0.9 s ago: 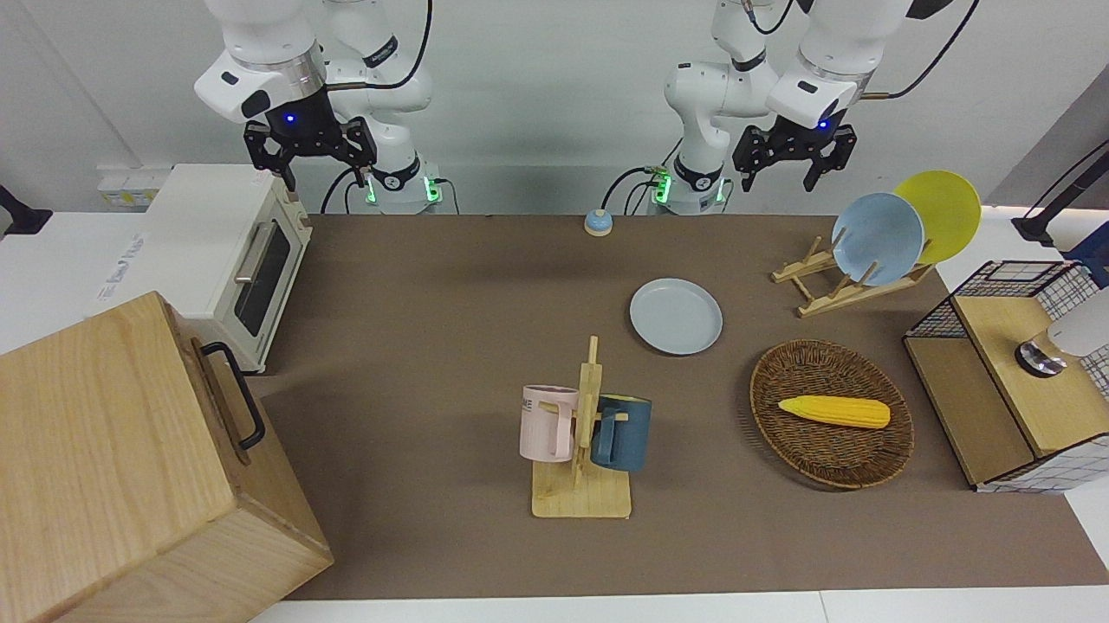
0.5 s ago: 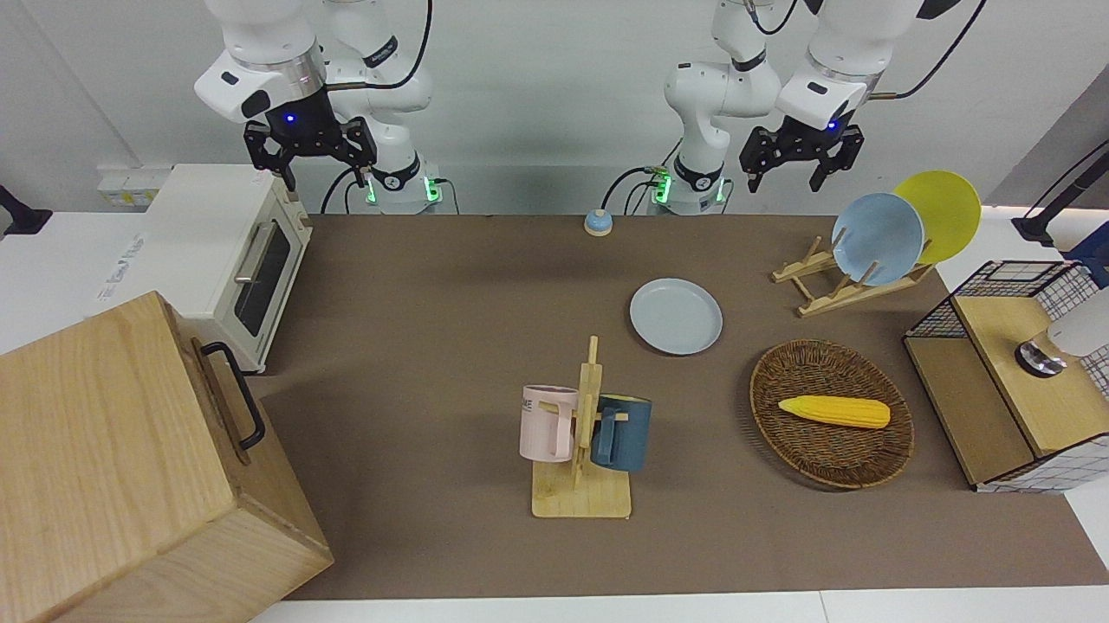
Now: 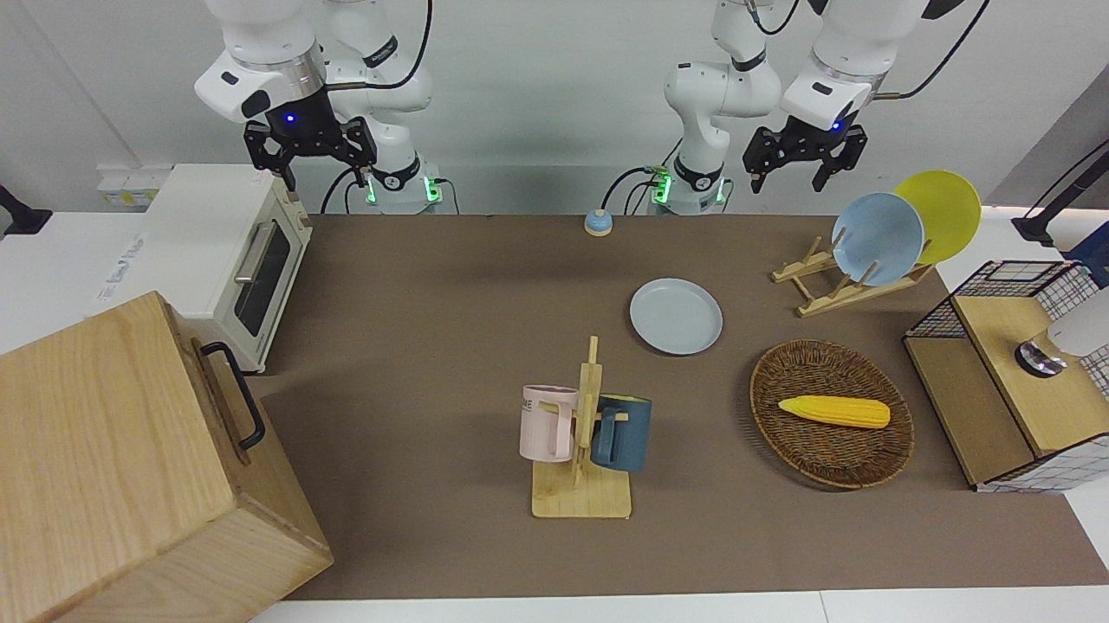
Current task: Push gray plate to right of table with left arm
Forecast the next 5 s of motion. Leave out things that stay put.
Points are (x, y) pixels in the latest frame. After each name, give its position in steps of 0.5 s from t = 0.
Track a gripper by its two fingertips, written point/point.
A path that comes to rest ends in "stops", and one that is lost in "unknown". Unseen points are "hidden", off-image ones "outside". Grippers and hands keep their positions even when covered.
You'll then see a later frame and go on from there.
gray plate: (676, 317) (676, 317) (676, 317) (676, 317) (676, 317) (676, 317) (676, 317) (671, 316) (654, 314) (616, 310) (574, 308)
right gripper: (756, 192)/(816, 190) (753, 203)/(811, 202) (746, 227)/(799, 226) (729, 270)/(777, 268) (714, 291)/(757, 287) (707, 305)/(739, 303) (705, 311)/(723, 311) (705, 310)/(715, 311) (690, 307)/(695, 309) (652, 301)/(658, 303) (610, 299)/(615, 301)

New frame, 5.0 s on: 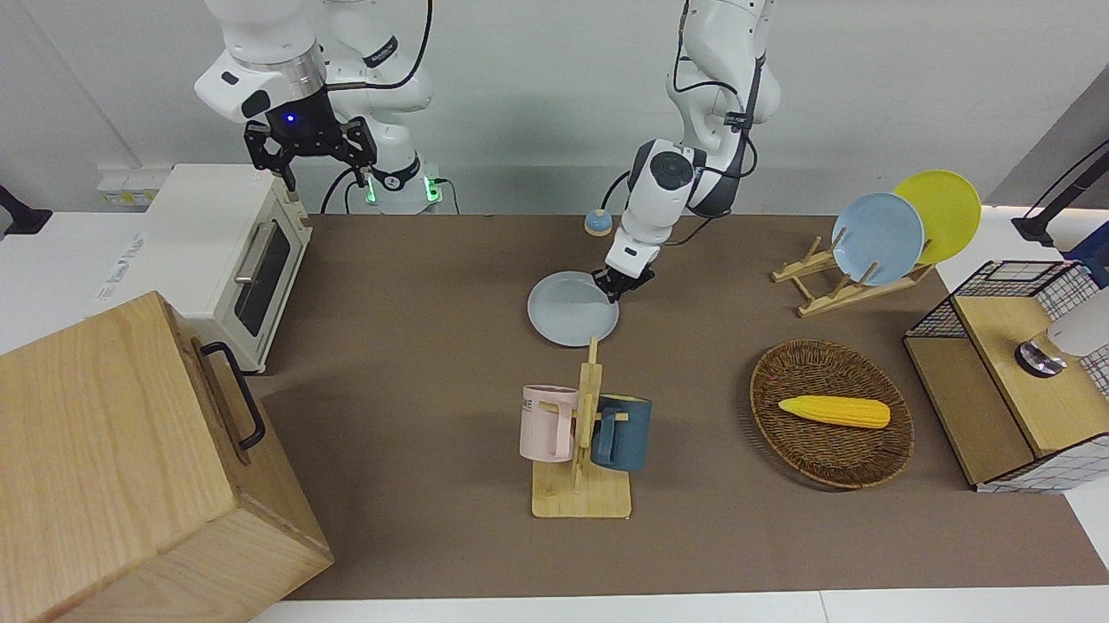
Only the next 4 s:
gray plate: (574, 308) (548, 308) (524, 303) (508, 302) (499, 303) stops
right gripper: (610, 299)/(615, 301) (584, 296)/(589, 298) (559, 291)/(565, 292) (542, 290)/(548, 292) (546, 291)/(559, 292) (578, 293)/(606, 292) (610, 294)/(653, 291) (689, 281)/(740, 279) (755, 228)/(811, 226)

